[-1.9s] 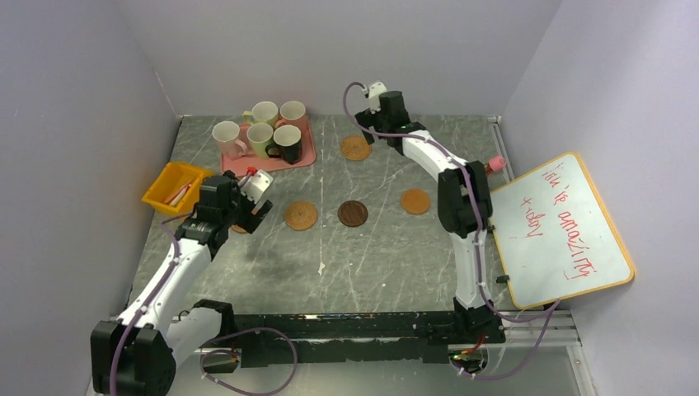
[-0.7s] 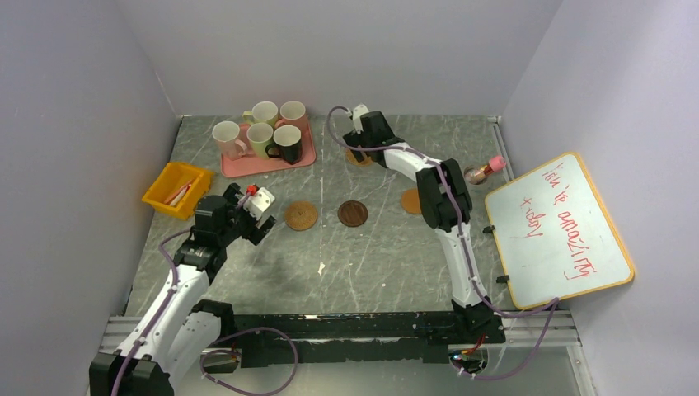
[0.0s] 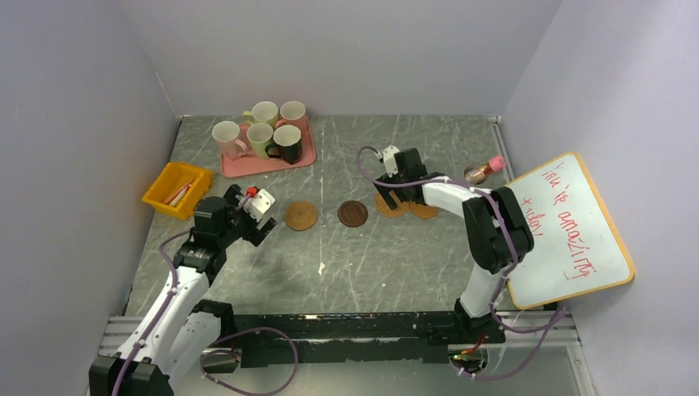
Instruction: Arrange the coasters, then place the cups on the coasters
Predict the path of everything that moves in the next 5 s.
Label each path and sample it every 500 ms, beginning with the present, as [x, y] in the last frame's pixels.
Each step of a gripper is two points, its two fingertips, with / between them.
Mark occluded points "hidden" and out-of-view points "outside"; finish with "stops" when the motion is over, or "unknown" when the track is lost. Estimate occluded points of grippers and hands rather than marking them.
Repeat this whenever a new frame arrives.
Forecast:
smooth orange coaster: [424, 206] [431, 206] [435, 206] [435, 206] [435, 206] [442, 209] [449, 212] stops
pink-capped bottle: [484, 171] [484, 171] [484, 171] [484, 171] [484, 171] [484, 171] [484, 171] [484, 170] [485, 168] [491, 161] [494, 160]
robot's right gripper: [391, 200]/[414, 184] [400, 207]/[425, 192] [405, 206]/[430, 192] [413, 187]/[441, 173] [438, 199]/[466, 187] [448, 203]/[474, 189] [463, 213]/[486, 195] [460, 175]/[486, 159] [459, 184]/[482, 167] [467, 172]/[490, 156] [467, 160]/[495, 144]

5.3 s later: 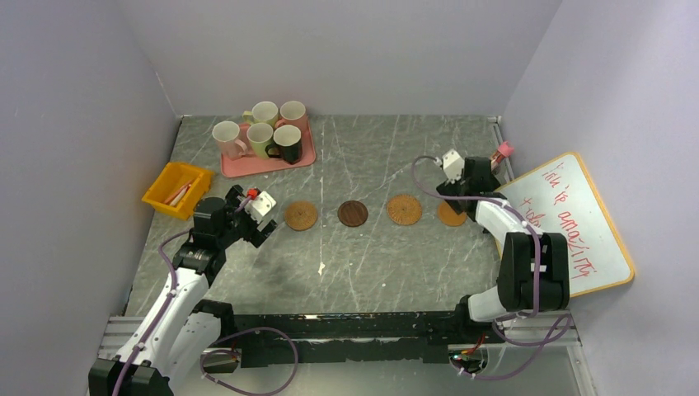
robot's right gripper: [461, 200]/[486, 182] [460, 211]/[484, 193] [463, 211]/[486, 192] [463, 208]/[486, 189] [434, 172]/[462, 156] [384, 192]/[407, 170] [389, 198]/[413, 179] [404, 200]/[428, 183] [402, 207]/[425, 190] stops

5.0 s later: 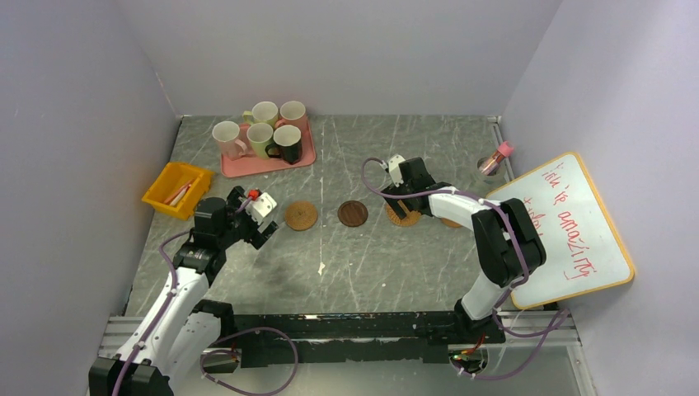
robot's left gripper: [250, 201]/[272, 225] [250, 201]/[272, 225] [250, 201]/[272, 225] [250, 201]/[272, 225] [250, 202]/[272, 225] [250, 202]/[272, 225] [250, 202]/[272, 225] [233, 193]/[258, 213] [223, 191]/[248, 209] [226, 197]/[251, 214] [230, 199]/[253, 217]
robot's right gripper: [401, 208]/[424, 191] [402, 210]/[425, 192] [402, 211]/[424, 193] [402, 205]/[425, 187] [422, 191]/[449, 175] [450, 211]/[477, 196] [446, 213]/[473, 198] [425, 170]/[454, 154] [376, 193]/[401, 172] stops

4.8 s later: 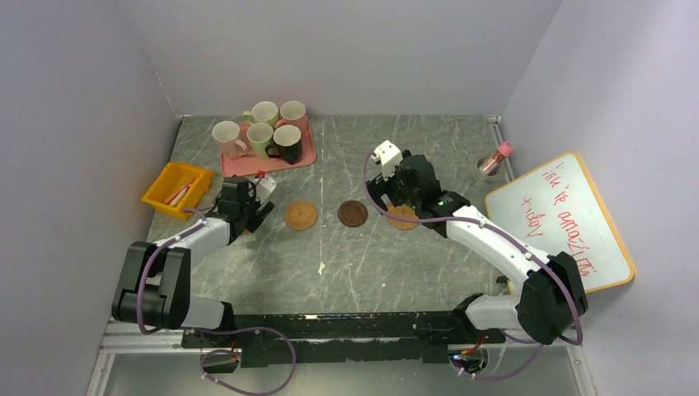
robot's left gripper: [228, 198]/[252, 216] [233, 199]/[256, 217] [236, 199]/[258, 218] [234, 200]/[257, 218] [224, 187]/[251, 204] [208, 163]/[238, 179] [221, 148]/[250, 159] [218, 137]/[248, 142] [213, 137]/[243, 140] [212, 136]/[242, 138] [209, 134]/[238, 136]

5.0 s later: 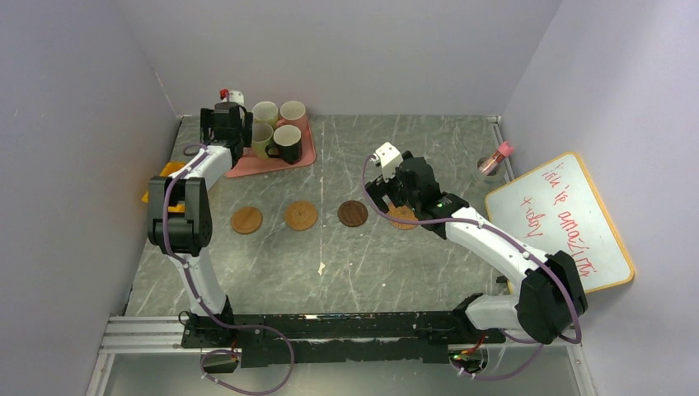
robot's left gripper: [209, 133]/[238, 135] [208, 133]/[238, 135] [216, 133]/[245, 136] [218, 139]/[246, 143] [211, 152]/[240, 155] [212, 153]/[241, 155] [213, 137]/[242, 138] [213, 141]/[242, 141] [213, 145]/[238, 145] [205, 148]/[230, 147] [212, 143]/[237, 143]

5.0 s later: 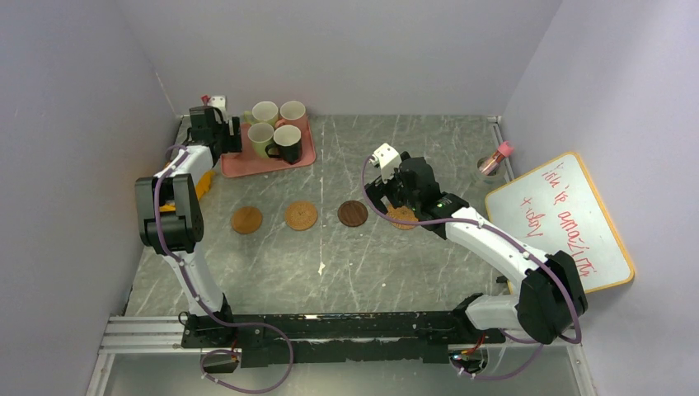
pale pink mug: [226, 136] [226, 136] [226, 136] [226, 136] [226, 136] [228, 136] [230, 137] [228, 138] [230, 144] [238, 163] [242, 183]
robot's left gripper: [212, 143]/[238, 143] [217, 146]/[239, 146] [217, 146]/[235, 146] [211, 146]/[228, 145] [217, 147]/[232, 147] [222, 149]/[231, 149] [226, 149]/[229, 149] [224, 152]/[228, 152] [223, 158]/[228, 159] [228, 178]/[232, 180] [229, 198]/[233, 199]

